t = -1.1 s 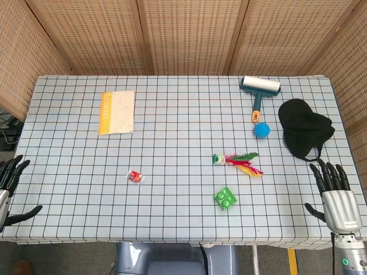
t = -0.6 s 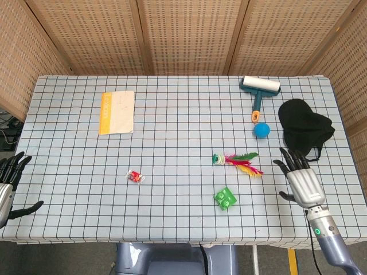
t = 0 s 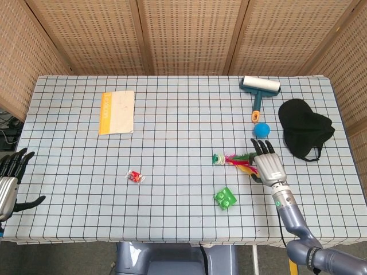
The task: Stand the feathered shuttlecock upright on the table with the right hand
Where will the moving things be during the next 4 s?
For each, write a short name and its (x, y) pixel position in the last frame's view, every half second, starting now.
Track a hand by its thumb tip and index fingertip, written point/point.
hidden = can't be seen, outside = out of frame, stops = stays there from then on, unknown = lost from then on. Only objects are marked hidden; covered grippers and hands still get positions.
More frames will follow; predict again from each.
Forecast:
colorful feathered shuttlecock: (237, 163) (237, 163) (237, 162) (236, 160) (233, 151) (208, 142) (208, 164) (217, 166) (218, 166)
left robot hand: (45, 197)/(34, 152) (45, 197)/(35, 153) (46, 197)/(35, 153) (45, 198)/(34, 153) (42, 197)/(30, 152) (41, 198)/(29, 152) (40, 198)/(26, 152) (42, 198)/(29, 153) (45, 202)/(33, 157)
right robot hand: (252, 175)/(251, 163) (253, 174)/(252, 166) (253, 170)/(253, 166) (250, 163)/(248, 160) (237, 147)/(235, 143) (216, 143)/(213, 139) (205, 161)/(202, 156) (220, 162)/(205, 136) (270, 176)/(266, 137)

